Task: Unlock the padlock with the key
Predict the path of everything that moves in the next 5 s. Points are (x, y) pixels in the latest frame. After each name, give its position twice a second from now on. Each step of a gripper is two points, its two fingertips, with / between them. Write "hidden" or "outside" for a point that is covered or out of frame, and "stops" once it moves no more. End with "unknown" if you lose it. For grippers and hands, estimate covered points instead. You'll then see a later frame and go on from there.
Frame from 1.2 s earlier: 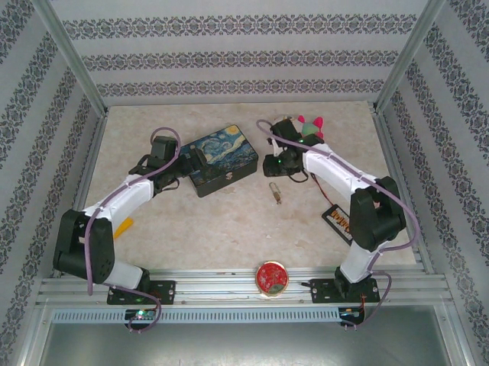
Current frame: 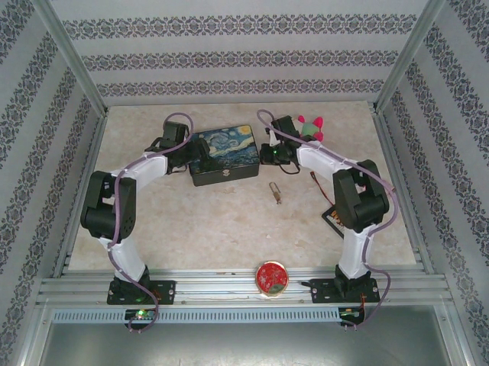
robot's left gripper: (190, 156)/(206, 149) (190, 160)/(206, 152) (182, 159)/(203, 148) (156, 163)/(179, 150) (109, 193)/(133, 176) (113, 200)/(139, 185) (117, 189)/(146, 179) (132, 177)/(160, 174) (136, 173)/(164, 172) (145, 170)/(173, 171) (152, 167)/(177, 172)
robot's right gripper: (261, 158)/(263, 159) (260, 173)/(262, 173) (265, 175)/(271, 176) (276, 196)/(285, 197) (296, 197)/(307, 199) (319, 185)/(345, 191) (324, 183)/(353, 186) (325, 179)/(354, 180) (326, 174)/(355, 175) stops

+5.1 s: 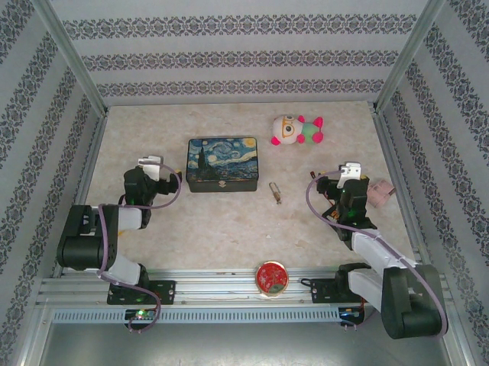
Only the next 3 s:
robot's left gripper: (152, 166)/(177, 171) (142, 175)/(168, 175) (140, 172)/(166, 170) (144, 169)/(170, 169) stops
robot's right gripper: (326, 173)/(354, 175) (327, 172)/(354, 175) (322, 171)/(348, 172) (314, 167)/(339, 166) (311, 173)/(336, 171) (315, 169)/(342, 169) (322, 166)/(349, 169)

